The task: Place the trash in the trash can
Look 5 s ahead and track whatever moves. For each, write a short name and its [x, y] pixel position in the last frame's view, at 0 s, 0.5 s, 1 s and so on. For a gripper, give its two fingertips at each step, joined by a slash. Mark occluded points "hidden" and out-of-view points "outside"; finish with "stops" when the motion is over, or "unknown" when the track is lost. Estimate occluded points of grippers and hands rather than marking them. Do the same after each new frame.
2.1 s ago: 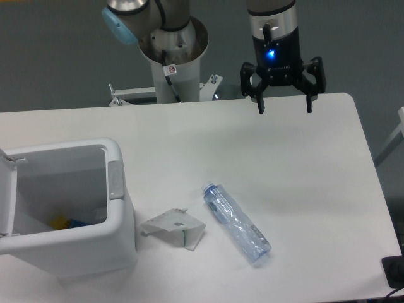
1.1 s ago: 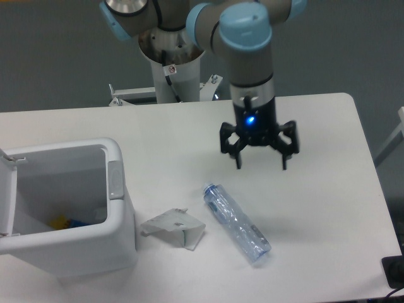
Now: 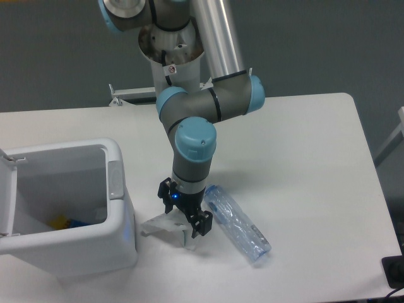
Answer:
crumpled white wrapper: [175, 228] [166, 231] [194, 225] [209, 214] [139, 182] [83, 168] [81, 210] [83, 217] stops
gripper: [194, 234]/[169, 212] [182, 227]/[182, 227] [213, 224]/[213, 224] [219, 195]/[219, 195] [111, 149]/[111, 149] [71, 166]/[49, 160] [99, 157]/[42, 145] [222, 174]/[177, 178] [281, 213]/[250, 227] [266, 235]/[236, 247] [269, 235]/[239, 248]

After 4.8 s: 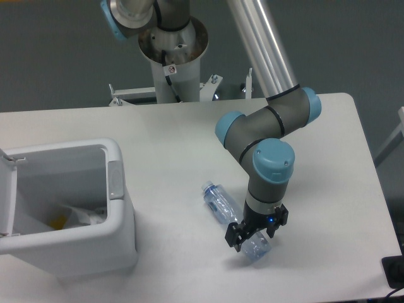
clear plastic bottle: [237, 223] [237, 223] [237, 223] [241, 219] [241, 219] [242, 218] [247, 216] [246, 220] [206, 203] [116, 186] [100, 189]
gripper: [268, 235]/[238, 248] [268, 237]/[238, 250] [263, 238]/[239, 248] [263, 239]/[241, 248] [263, 239]/[242, 248] [262, 240]/[243, 248] [268, 237]/[247, 245] [275, 241]/[248, 248] [232, 227]/[194, 224] [136, 205]/[93, 196] [59, 238]/[20, 225]

